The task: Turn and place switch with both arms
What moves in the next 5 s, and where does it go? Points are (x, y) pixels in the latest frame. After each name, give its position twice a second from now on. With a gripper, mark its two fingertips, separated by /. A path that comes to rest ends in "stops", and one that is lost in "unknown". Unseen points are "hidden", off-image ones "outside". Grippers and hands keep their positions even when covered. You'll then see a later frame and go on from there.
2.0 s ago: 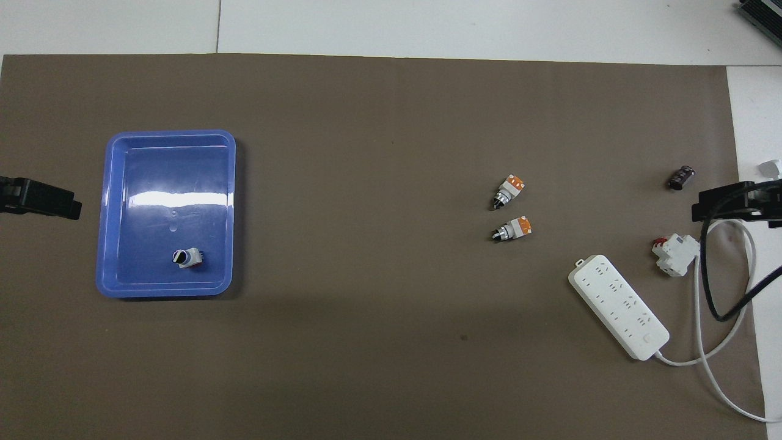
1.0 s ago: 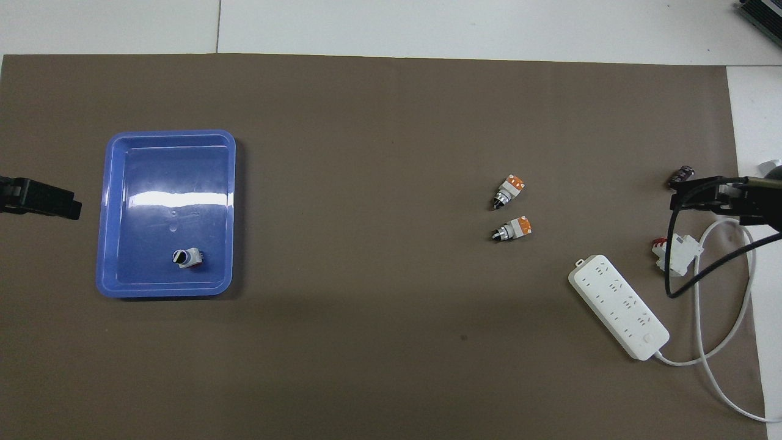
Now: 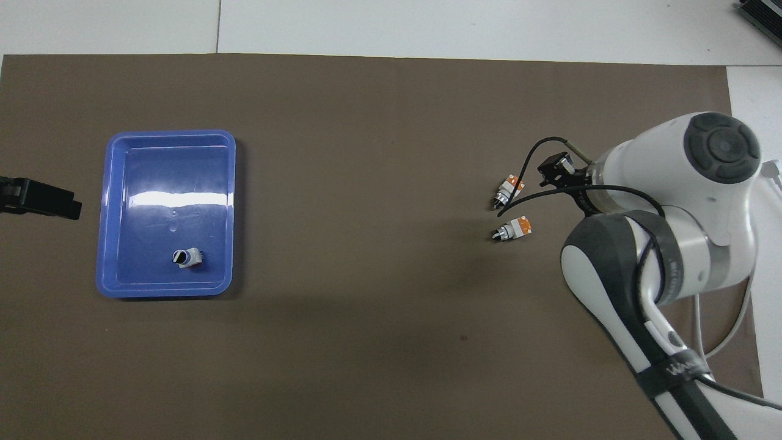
white and orange rotary switch: (512, 230) (512, 230) (512, 230) (512, 230) (512, 234) (516, 239) (502, 223) (453, 192) (374, 214) (339, 224) (337, 223)
robot's left gripper: (71, 210)/(0, 203) (71, 210)/(0, 203) (71, 210)/(0, 203) (71, 210)/(0, 203) (73, 210)/(2, 203) (77, 211)/(9, 203) (78, 211)/(28, 206) (123, 208)/(77, 205) (179, 174)/(140, 201) (243, 175)/(214, 216) (271, 163)/(247, 210)
robot's right gripper: (575, 220)/(540, 184) (544, 247)/(514, 212) (538, 249)/(510, 215) (534, 253)/(508, 218) (528, 251)/(506, 216) (521, 246)/(511, 229) (506, 229)/(499, 211) (459, 198)/(457, 176) (369, 226)/(370, 202) (343, 233)/(346, 207) (335, 238)/(333, 210)

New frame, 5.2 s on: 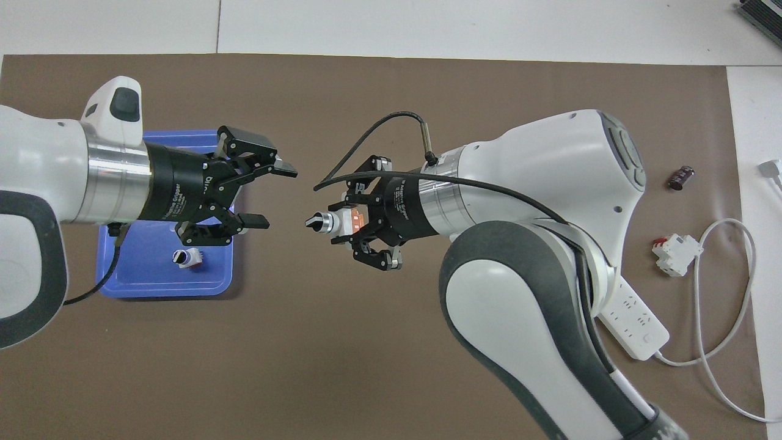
robot's left gripper: (291, 171)/(265, 219) (305, 181)/(279, 229) (305, 190)/(282, 229) (310, 198)/(291, 230) (311, 210)/(298, 236) (308, 202)/(298, 225) (312, 191)/(304, 215) (313, 203)/(305, 227) stops

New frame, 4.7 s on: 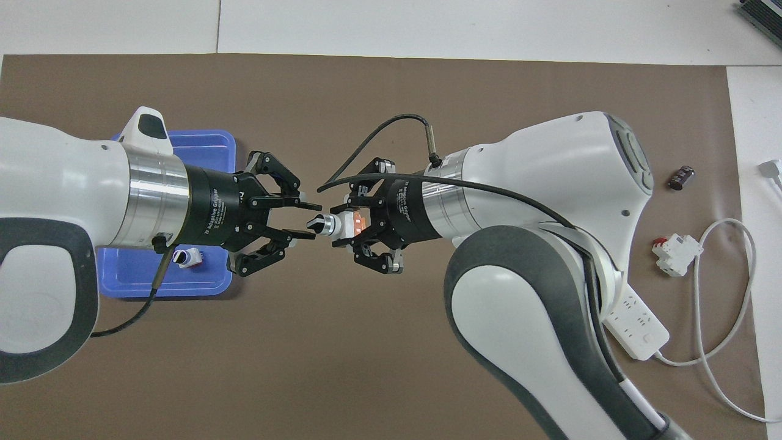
white and orange rotary switch: (337, 224) (338, 222) (338, 223) (337, 226) (334, 232) (332, 237) (332, 237) (332, 237) (323, 236) (284, 227) (214, 219)
robot's left gripper: (314, 206)/(309, 233) (312, 215)/(310, 224) (311, 215)/(309, 222) (313, 216)/(309, 221) (314, 221)/(309, 222) (314, 234)/(309, 231) (315, 235)/(310, 231) (315, 235)/(310, 230) (314, 234)/(310, 230) (271, 223)/(266, 219) (197, 217)/(192, 212)
robot's right gripper: (336, 242)/(335, 214) (336, 240)/(335, 212) (336, 241)/(334, 212) (335, 243)/(333, 215) (333, 247)/(331, 219) (330, 255)/(328, 227) (330, 255)/(328, 227) (330, 255)/(328, 227) (340, 253)/(337, 221) (405, 277)/(383, 212) (502, 231)/(459, 186)

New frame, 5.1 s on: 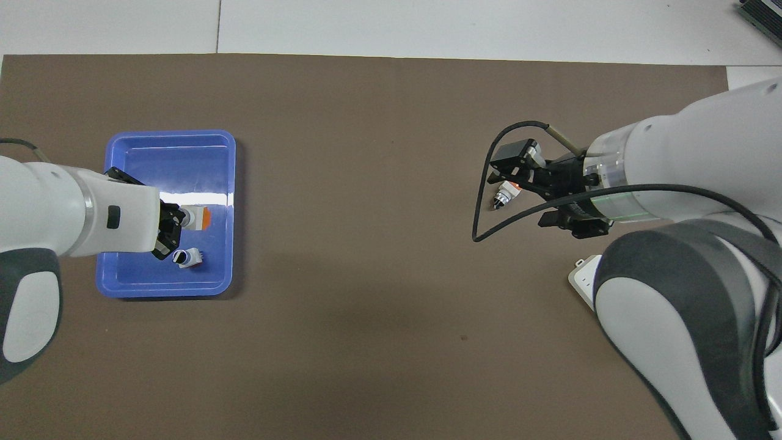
white and orange rotary switch: (193, 218) (167, 214) (154, 209) (163, 213) (178, 231) stops
robot's left gripper: (177, 215)/(173, 210) (152, 212)/(149, 207) (139, 209)/(138, 203) (153, 211)/(153, 206) (168, 230)/(169, 225) (170, 236)/(172, 229) (158, 254)/(150, 208) (167, 261)/(121, 235) (142, 231)/(81, 215) (114, 211)/(44, 194) (97, 205)/(27, 189)
robot's right gripper: (538, 217)/(492, 178) (613, 201)/(557, 179) (667, 190)/(605, 178) (687, 200)/(623, 192) (765, 208)/(694, 201) (773, 214)/(702, 205) (777, 217)/(705, 208) (771, 212)/(700, 203) stops

